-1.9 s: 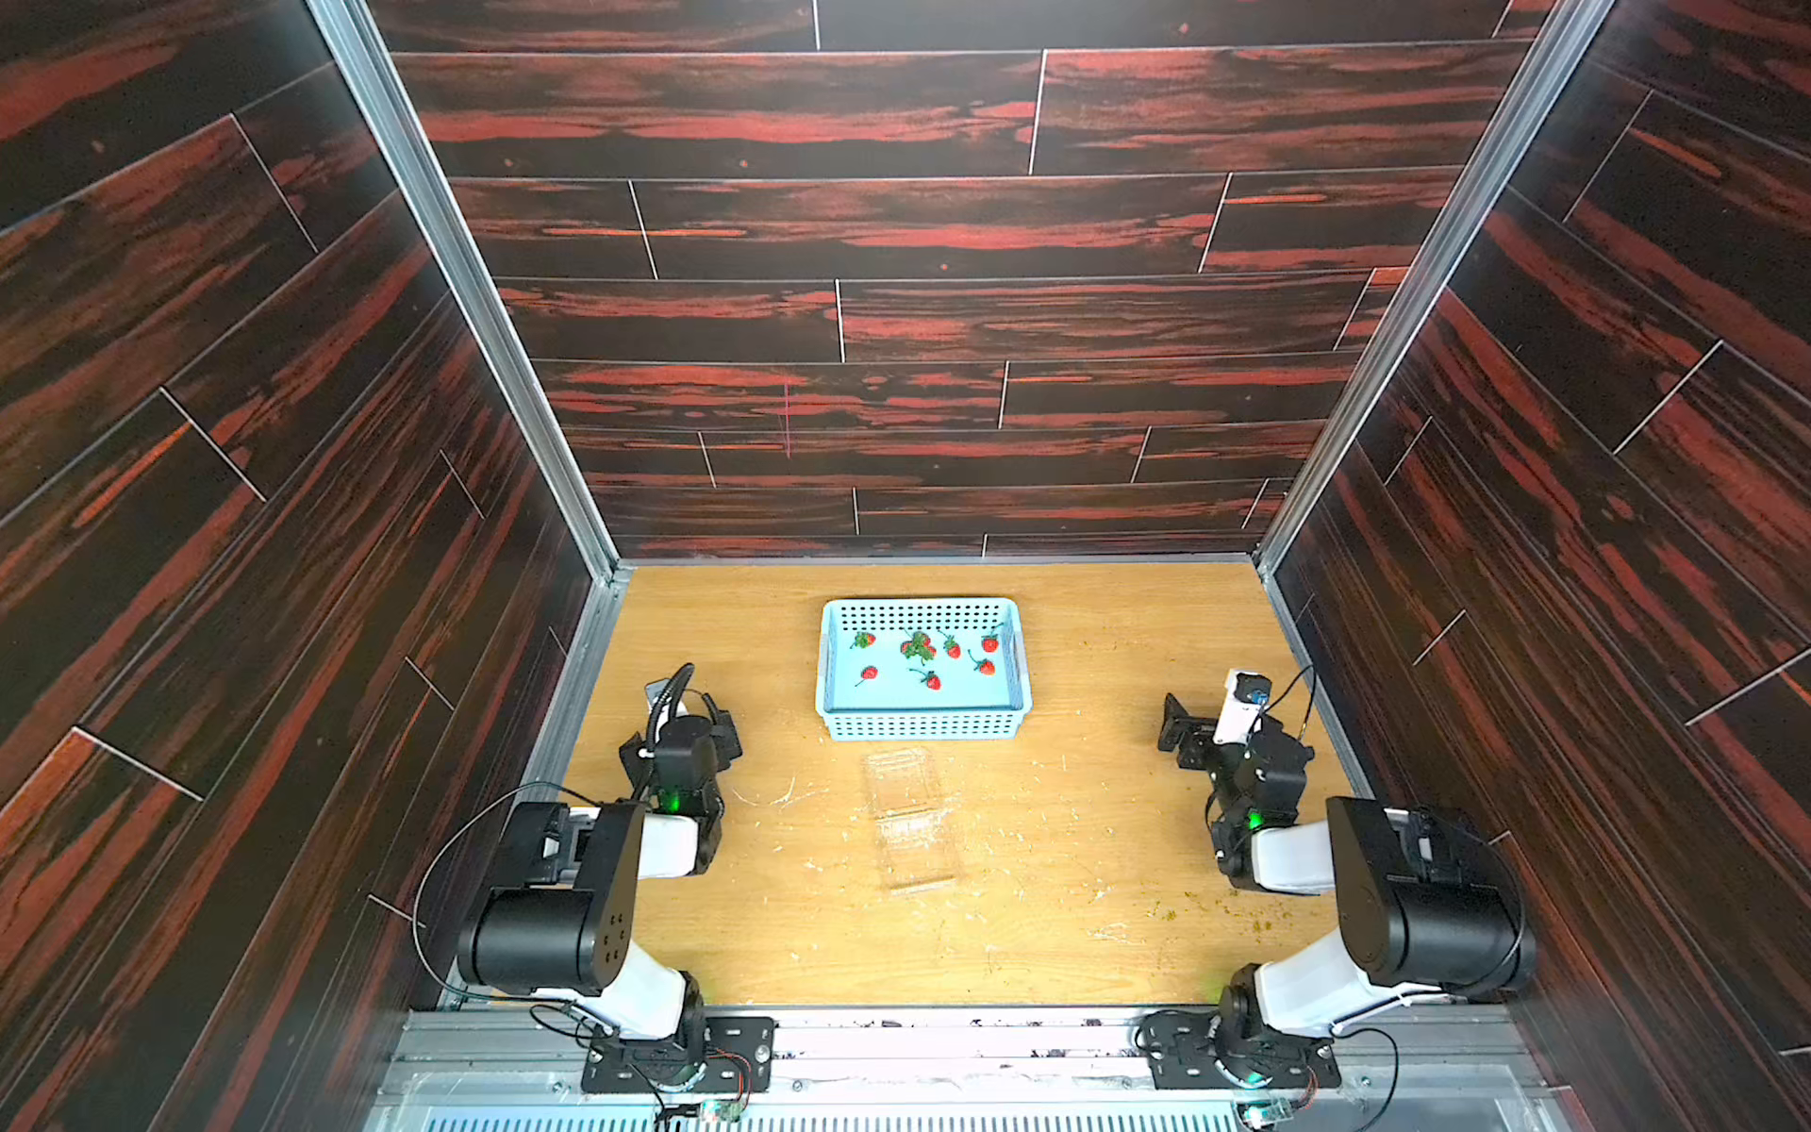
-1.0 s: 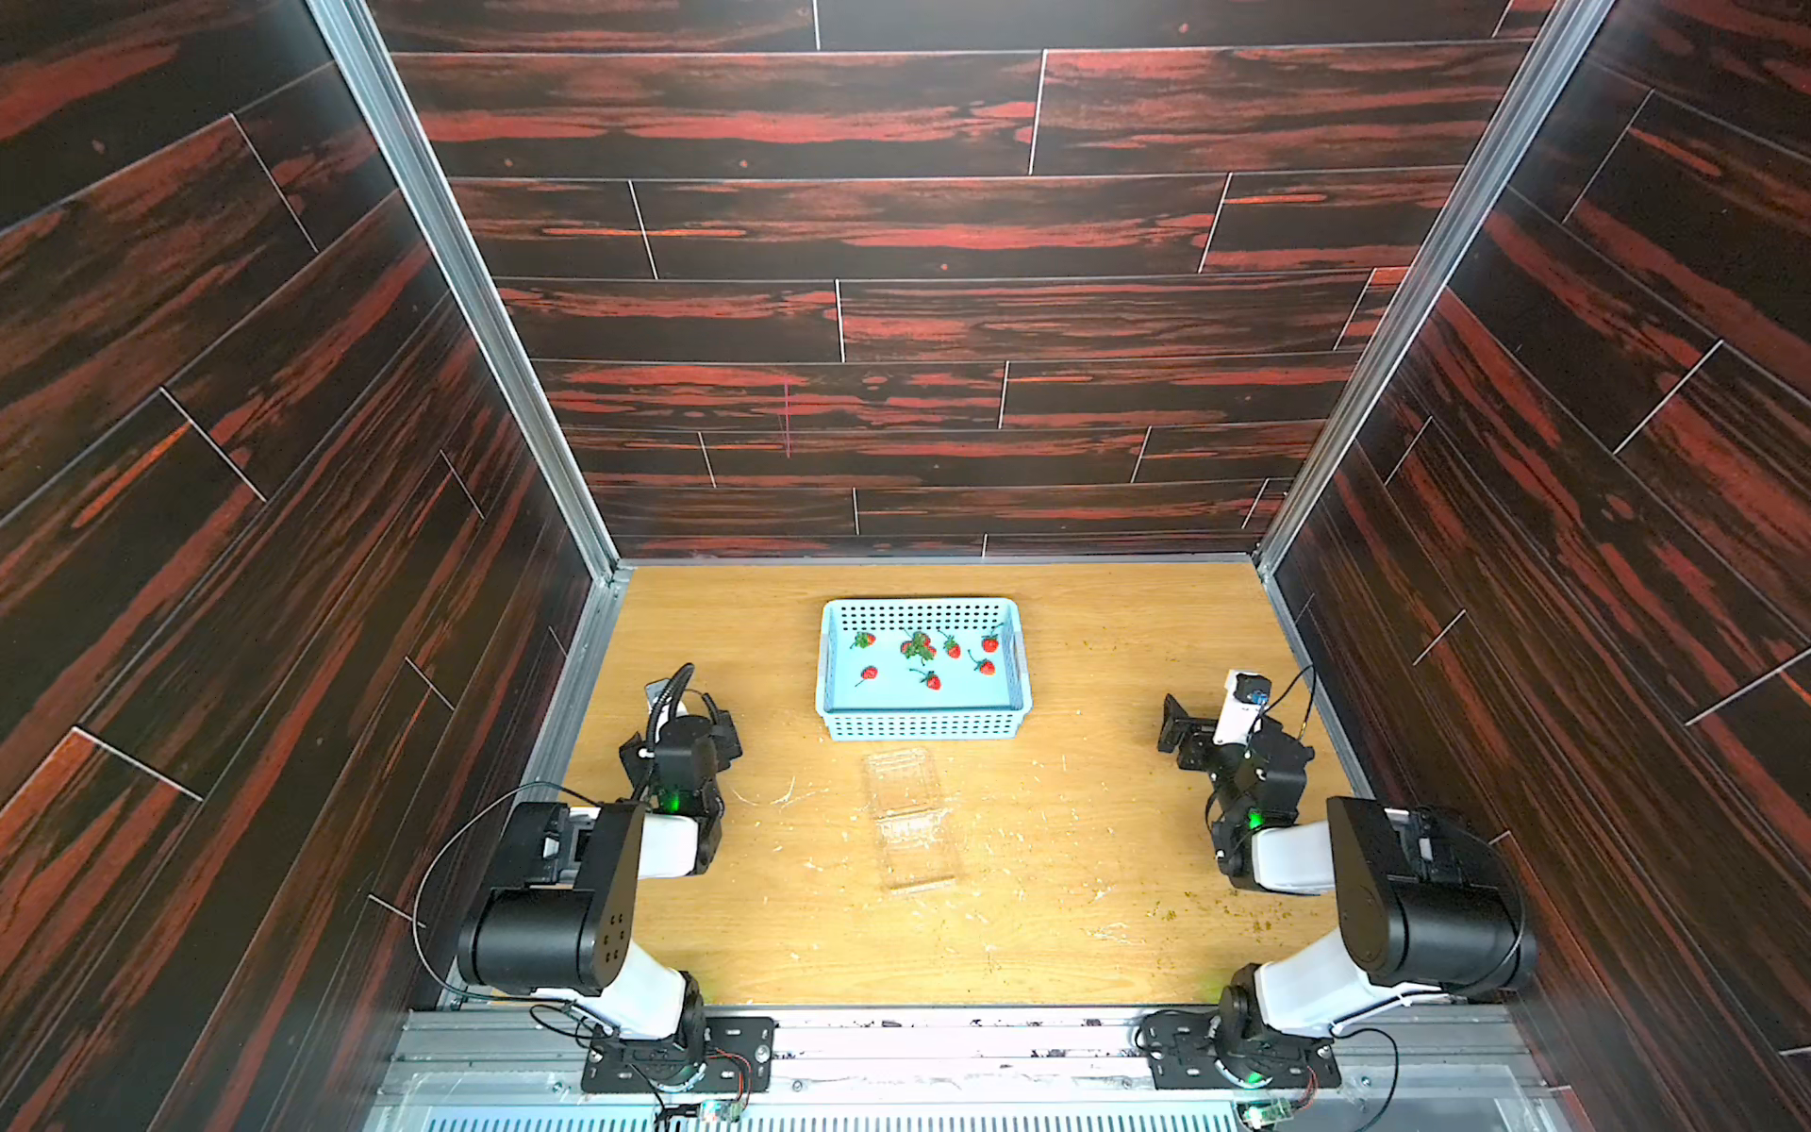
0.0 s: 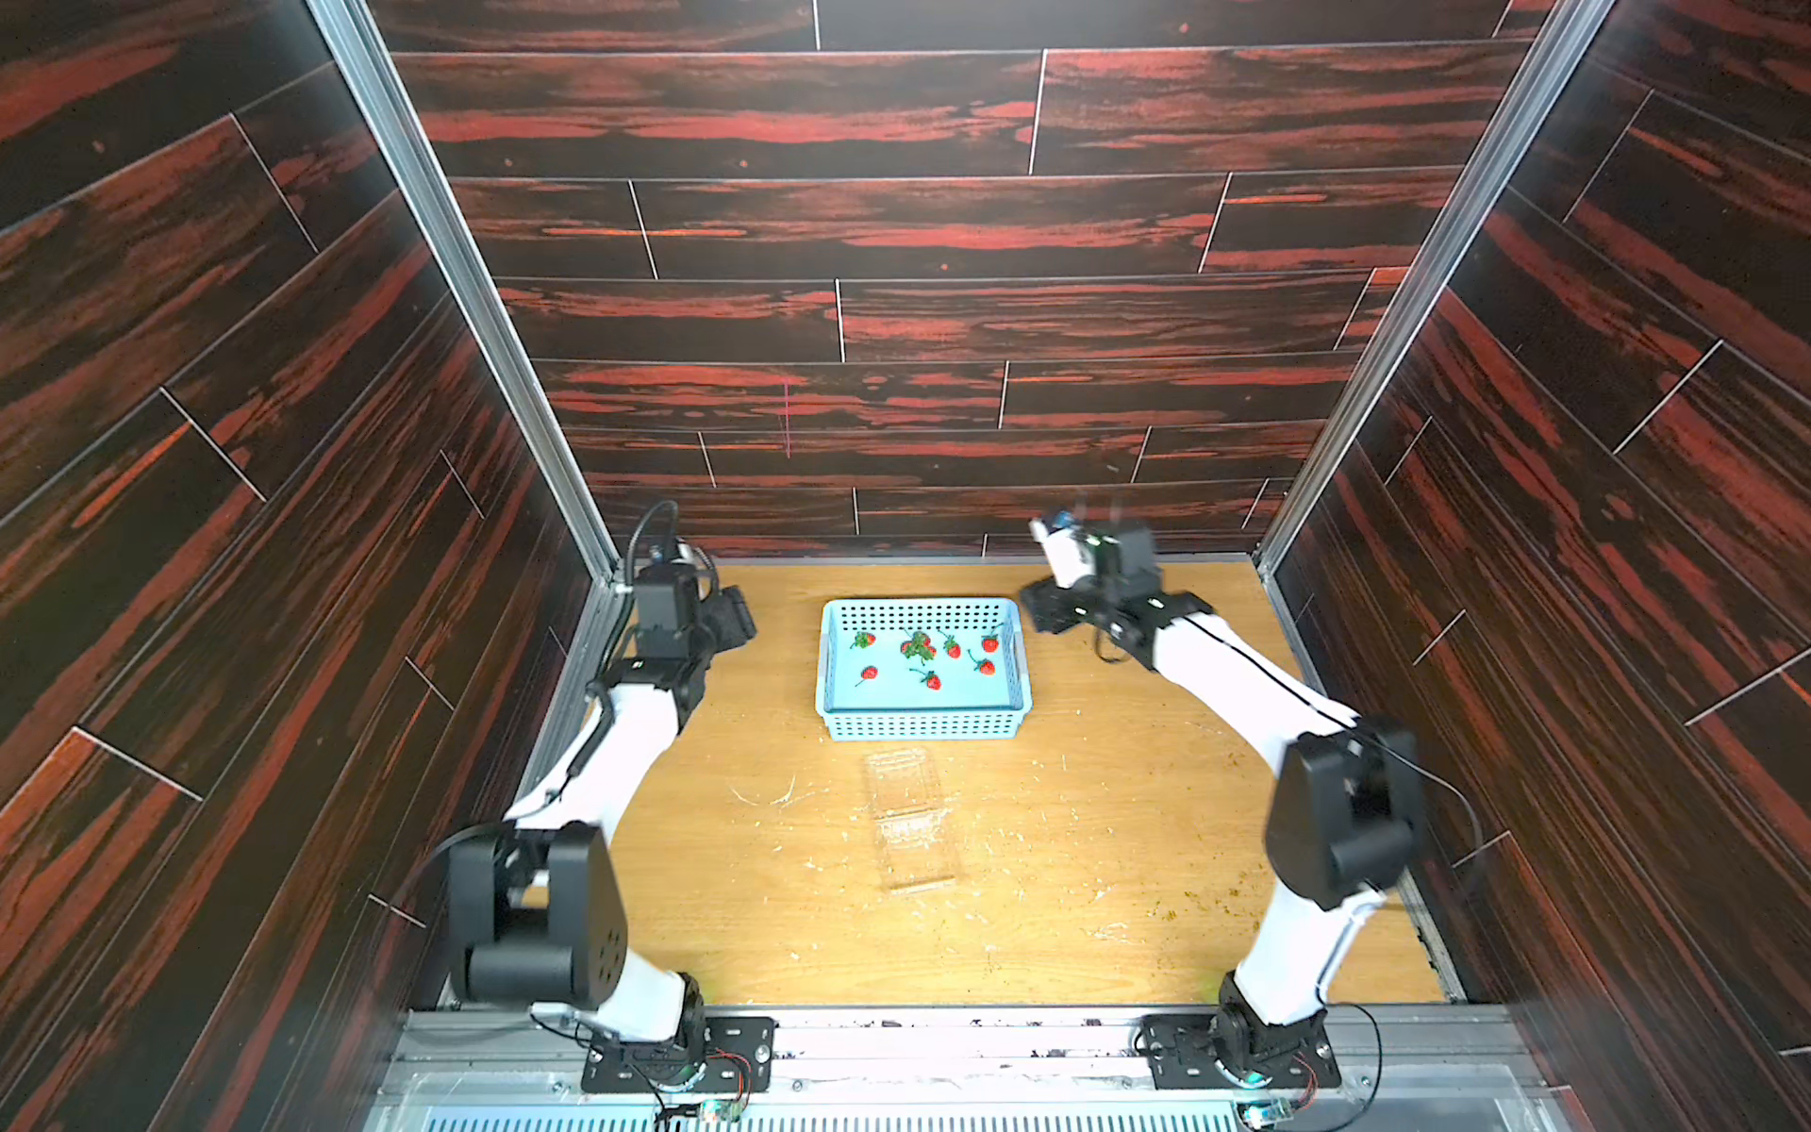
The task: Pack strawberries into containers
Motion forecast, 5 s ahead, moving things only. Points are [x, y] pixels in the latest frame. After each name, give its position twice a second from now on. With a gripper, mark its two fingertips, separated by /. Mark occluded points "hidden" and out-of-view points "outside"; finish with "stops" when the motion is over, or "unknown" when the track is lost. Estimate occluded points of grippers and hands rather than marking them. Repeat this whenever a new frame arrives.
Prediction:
strawberry: [954, 648] [954, 648] [954, 648] [954, 648] hidden hidden hidden hidden [954, 645] [932, 782] hidden
robot's left gripper: [690, 613]/[737, 598] [753, 619]/[786, 607] [779, 627]/[807, 614] [802, 628]/[830, 616] [815, 621]/[842, 610] [818, 627]/[844, 617] [815, 633]/[841, 623] stops
robot's right gripper: [1024, 592]/[1066, 573] [947, 604]/[970, 591] [939, 616]/[957, 605] [936, 624]/[953, 613] [934, 636]/[951, 626] [926, 625]/[942, 616] [932, 624]/[936, 622] [937, 621]/[937, 621] [944, 615]/[944, 615] [907, 762]/[907, 762] [904, 836]/[908, 831]

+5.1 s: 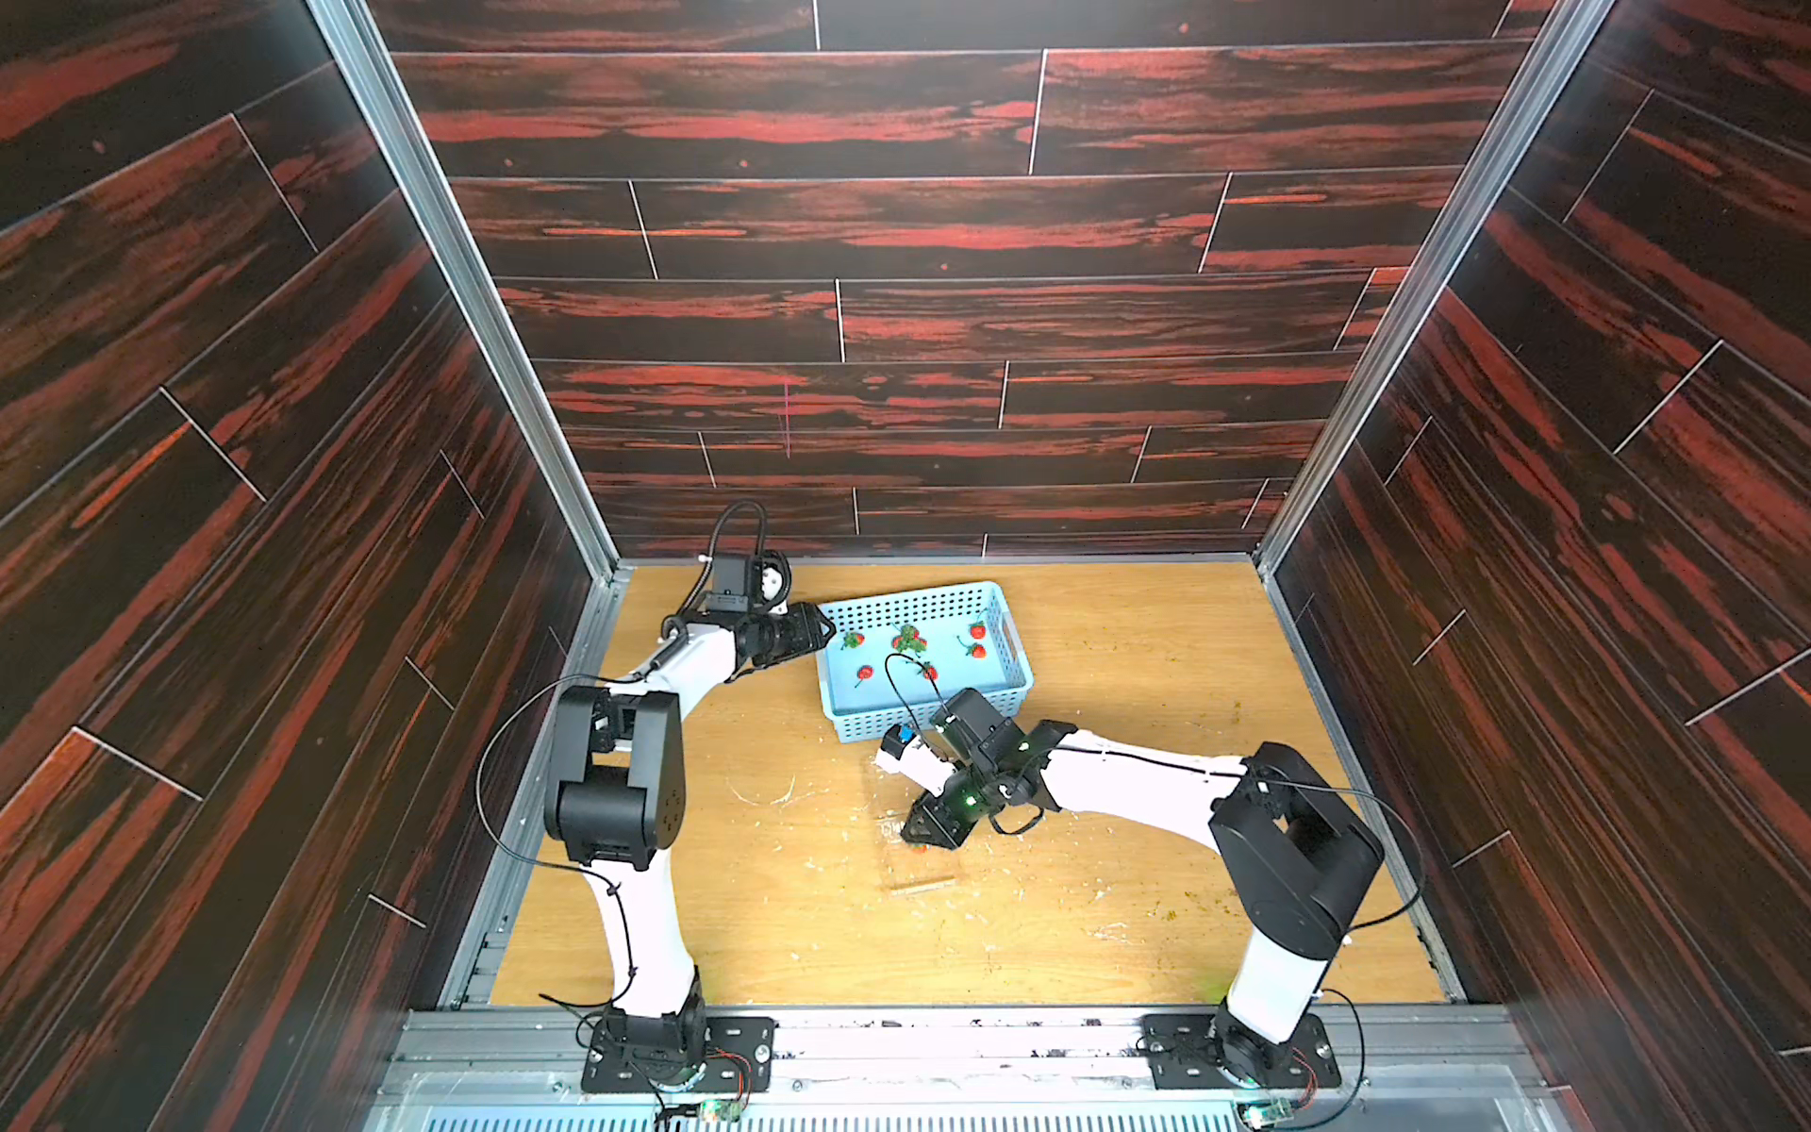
robot's right gripper: [904, 837]/[911, 828] [894, 773]/[907, 757] [898, 609]/[915, 598] [906, 644]/[926, 631] [904, 644]/[925, 632] [915, 641]/[929, 634] [919, 646]/[925, 644] [915, 632]/[930, 625] [908, 630]/[928, 623] [913, 641]/[932, 635] [914, 644]/[932, 638]

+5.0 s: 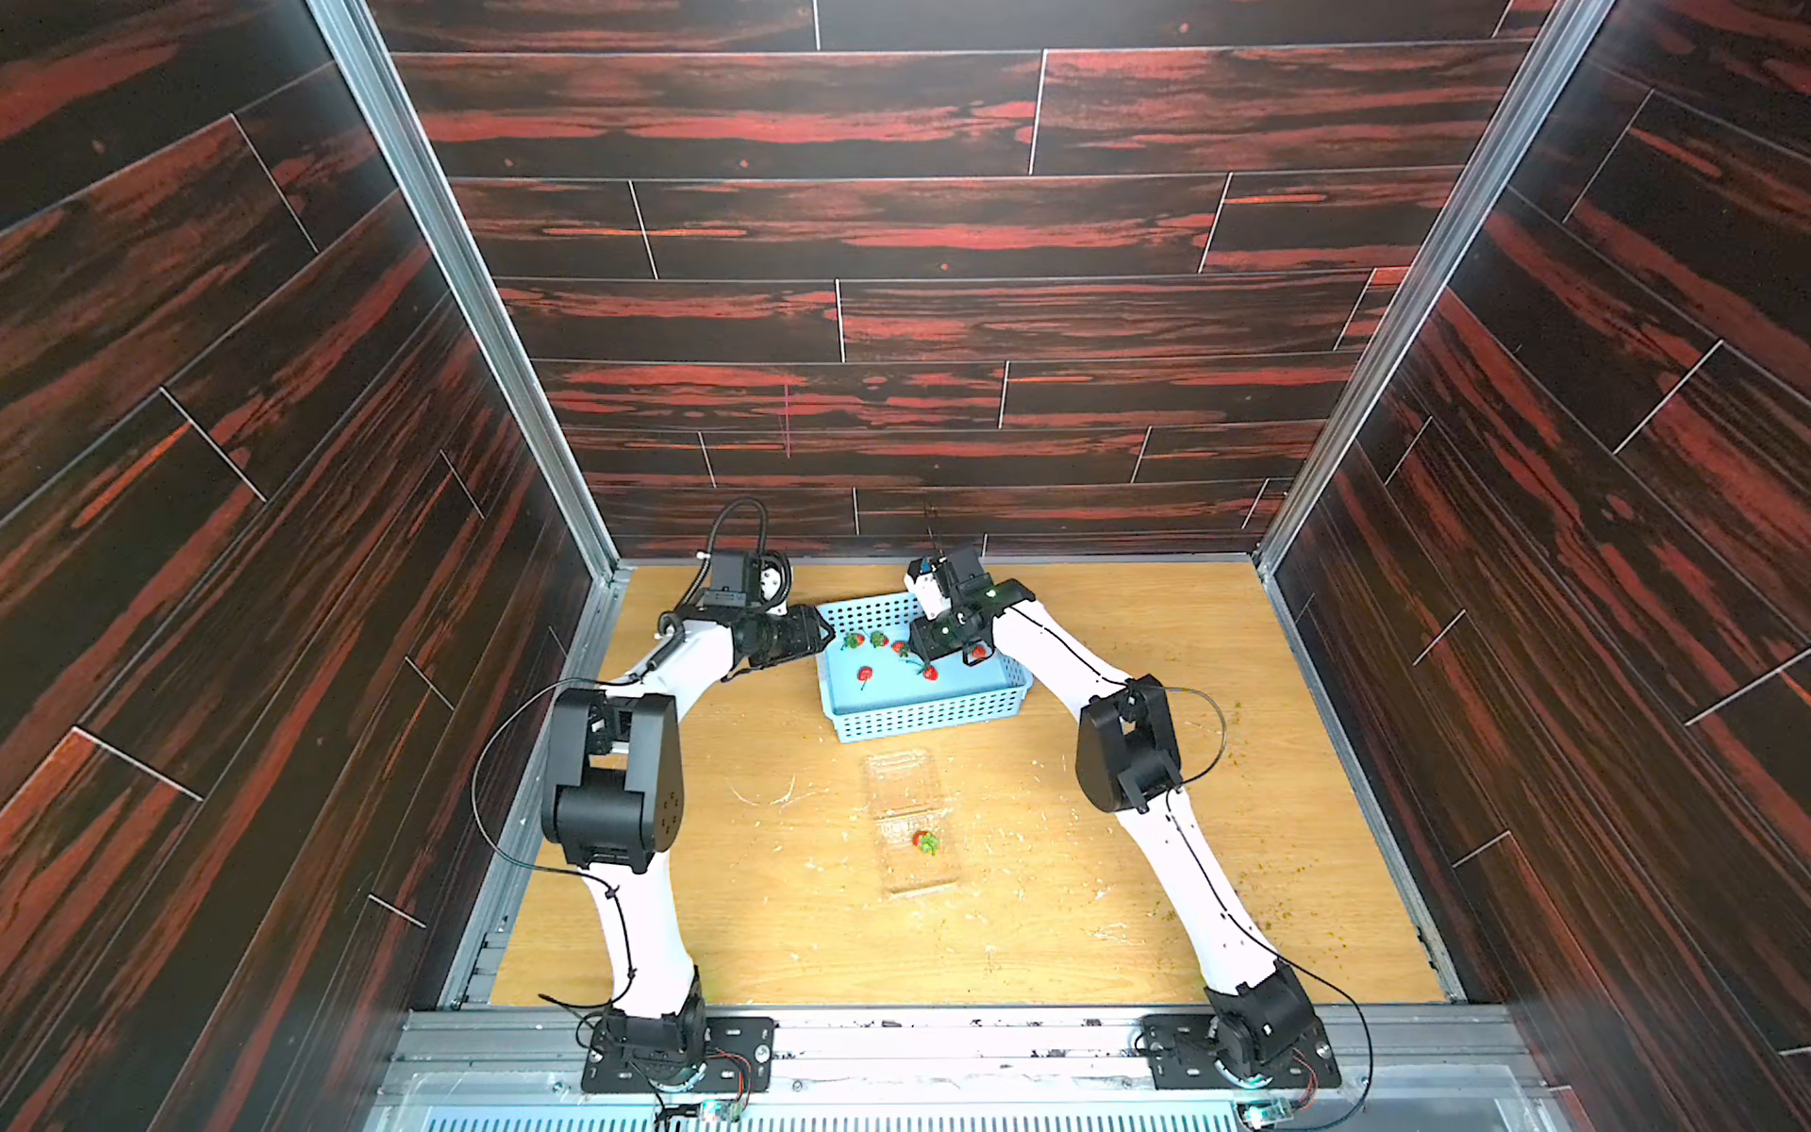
strawberry: hidden hidden hidden [897, 781] [897, 858] stops
robot's right gripper: [914, 644]/[932, 638] [920, 644]/[931, 639] [928, 624]/[939, 619] [889, 766]/[898, 754] [896, 863]/[909, 842] [896, 712]/[915, 692] [906, 646]/[928, 630] [890, 650]/[915, 634] [891, 651]/[912, 639] [900, 651]/[910, 646] [907, 653]/[907, 653]

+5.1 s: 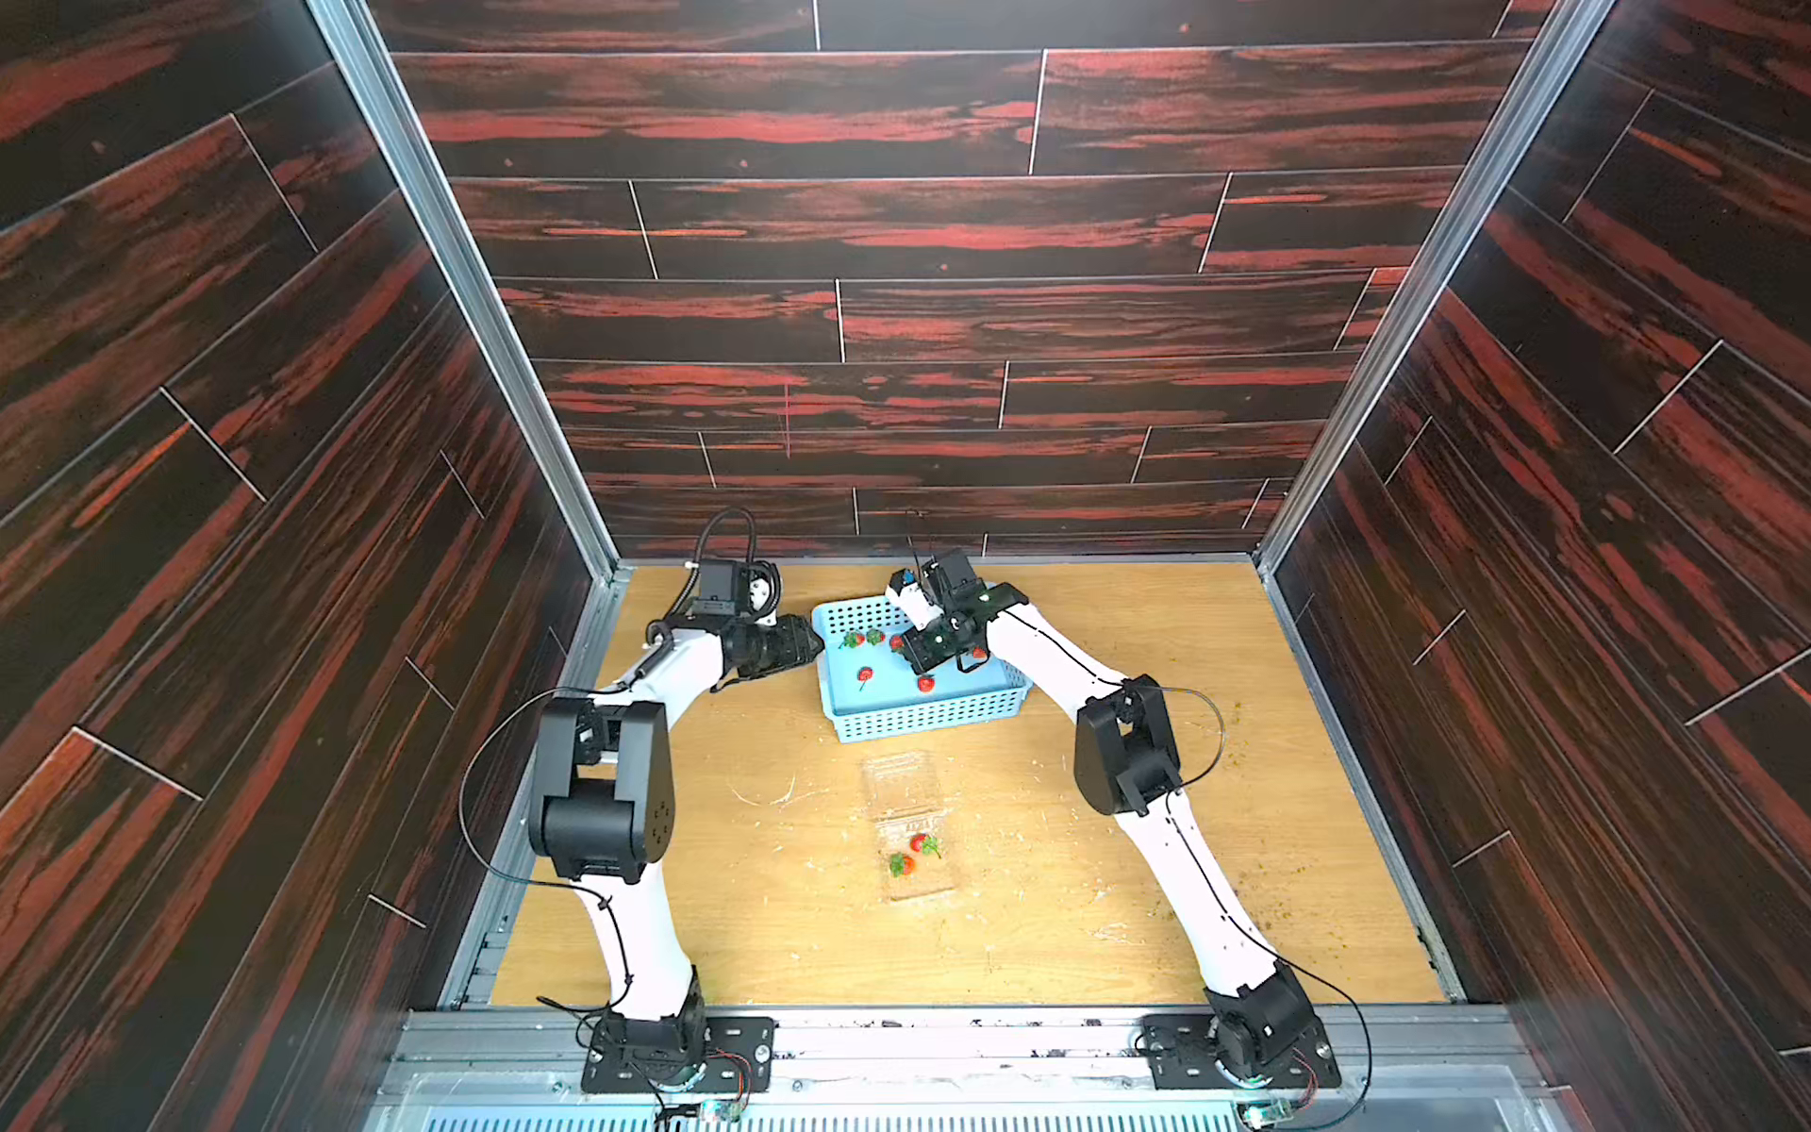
strawberry: [900, 645] [917, 608] [913, 696] [896, 808] [898, 843] stops
strawberry: [925, 682] [945, 648] [953, 733] [940, 841] [938, 873] stops
robot's right gripper: [908, 652]/[908, 652] [927, 621]/[927, 621] [916, 700]/[916, 700] [914, 843]/[914, 843] [916, 857]/[916, 857] [922, 859]/[931, 846] [901, 771]/[912, 758] [897, 672]/[916, 659] [862, 663]/[892, 643] [855, 669]/[887, 648] [856, 674]/[880, 660]

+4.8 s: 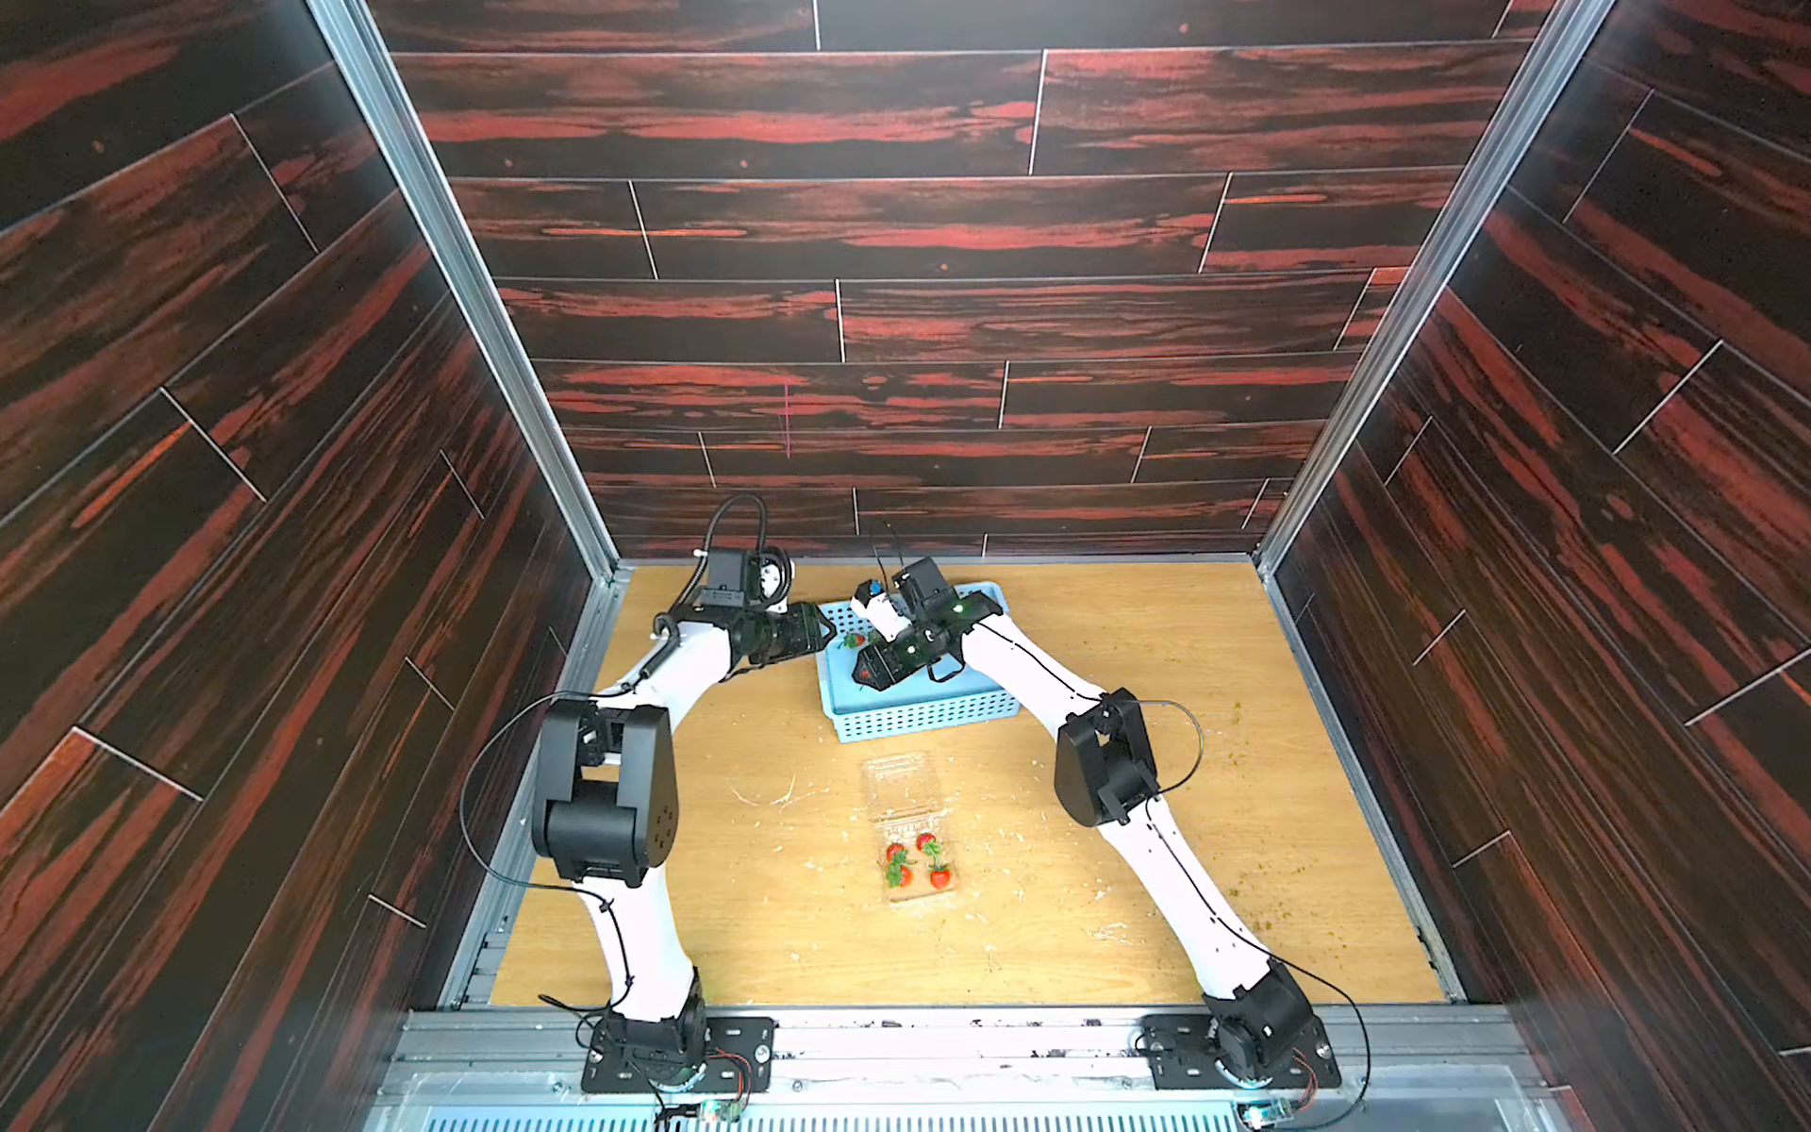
robot's right gripper: [858, 676]/[885, 658] [859, 676]/[877, 664] [875, 680]/[888, 672] [889, 646]/[903, 636] [903, 794]/[915, 779] [897, 733]/[924, 710] [868, 668]/[896, 647] [854, 685]/[884, 661] [858, 680]/[881, 661] [869, 673]/[879, 666] [873, 628]/[882, 620]

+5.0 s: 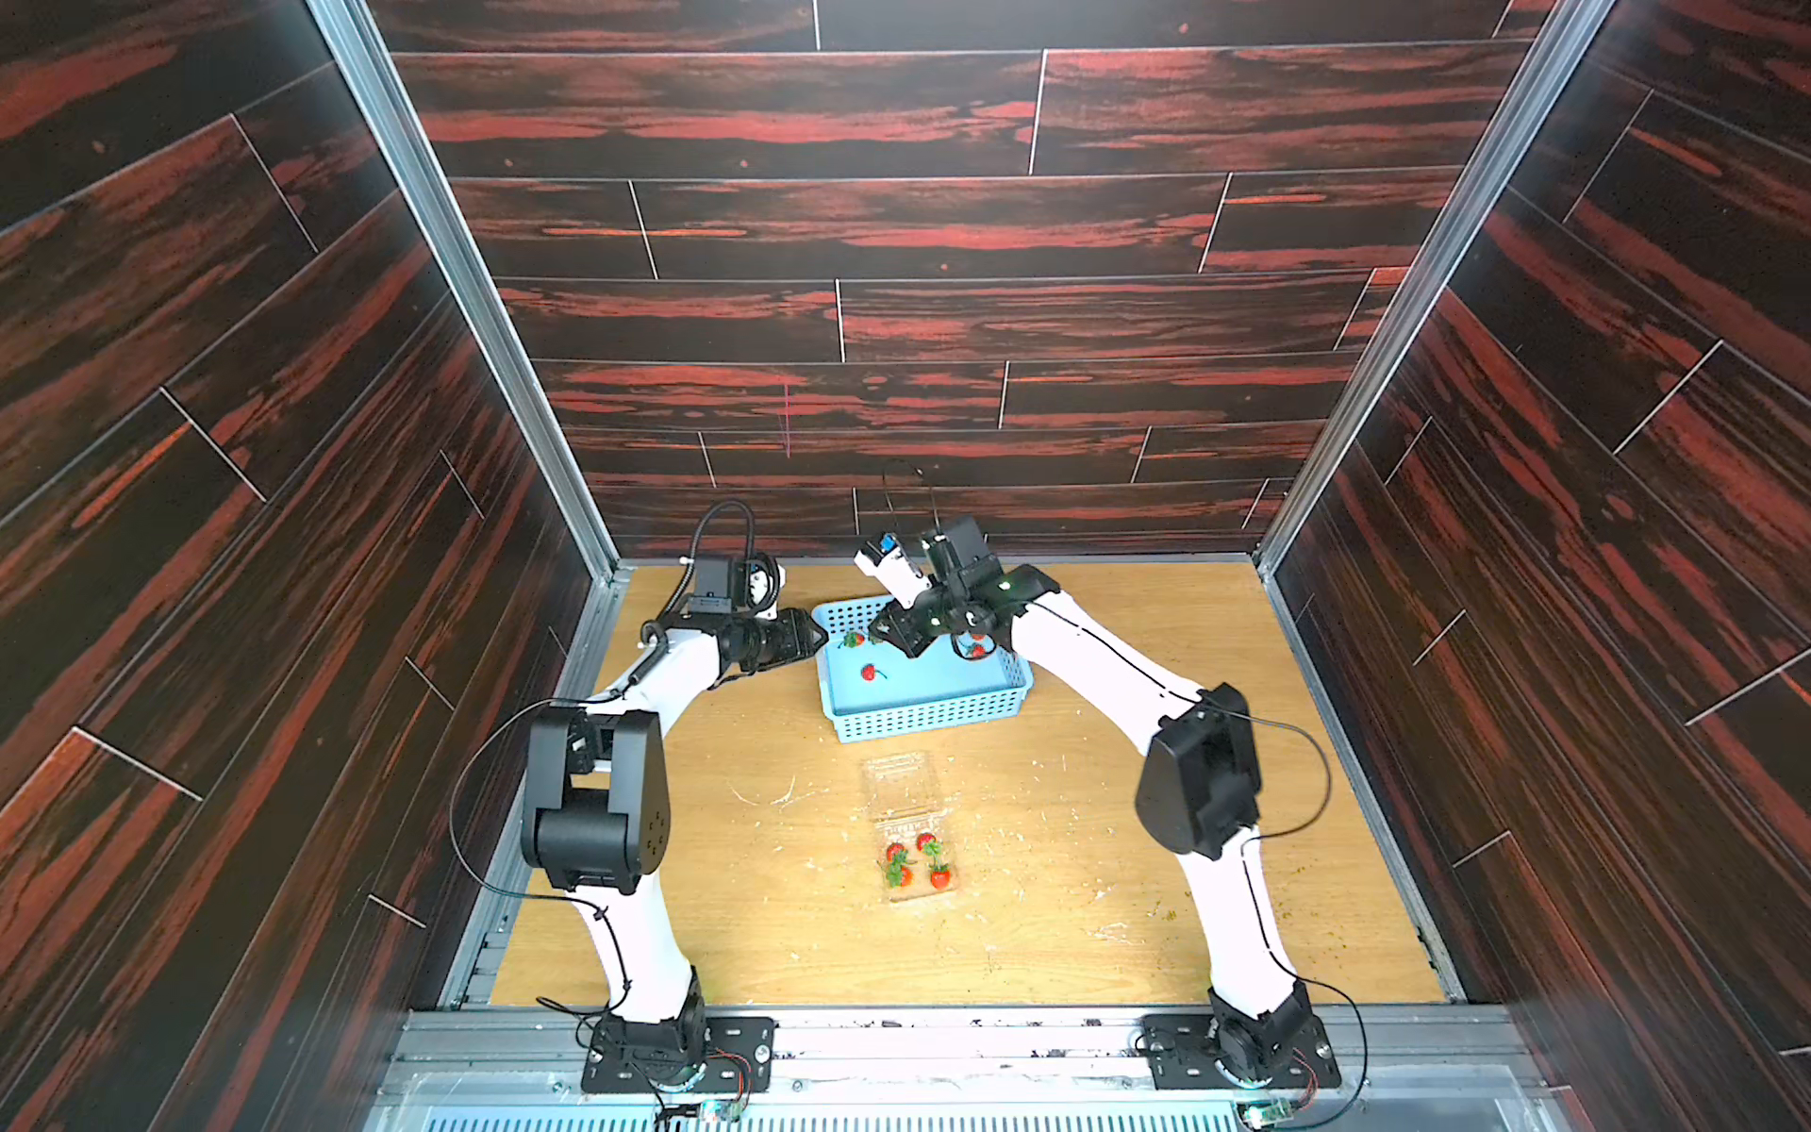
strawberry: [869, 671] hidden hidden hidden hidden hidden hidden [905, 753] [917, 852] [920, 879] [920, 880]
robot's right gripper: [873, 628]/[882, 620] [853, 665]/[880, 643] [855, 668]/[887, 647] [852, 672]/[878, 659] [856, 678]/[877, 663] [868, 671]/[878, 664] [883, 666]/[891, 660] [896, 708]/[903, 700] [913, 880]/[919, 871] [908, 850]/[926, 826] [906, 650]/[929, 633]

